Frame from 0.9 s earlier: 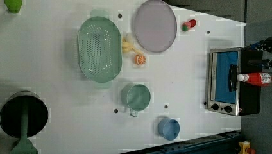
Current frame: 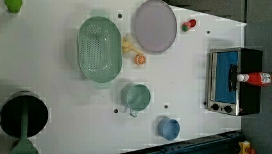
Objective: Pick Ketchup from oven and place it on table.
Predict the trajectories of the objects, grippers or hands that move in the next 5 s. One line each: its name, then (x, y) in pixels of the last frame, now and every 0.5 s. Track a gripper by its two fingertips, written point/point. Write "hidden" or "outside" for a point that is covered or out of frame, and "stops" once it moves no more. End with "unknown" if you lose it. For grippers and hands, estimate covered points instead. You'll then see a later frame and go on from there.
red ketchup bottle: (257, 79) (257, 79) (257, 79) (257, 80) (258, 80) (258, 79) (263, 76) (267, 72) (270, 67) (241, 69) (197, 76)
gripper: outside outside outside outside (261, 71)/(260, 90) (261, 70)/(261, 88) (265, 70)/(265, 85) outside outside outside (186, 69)/(192, 83)

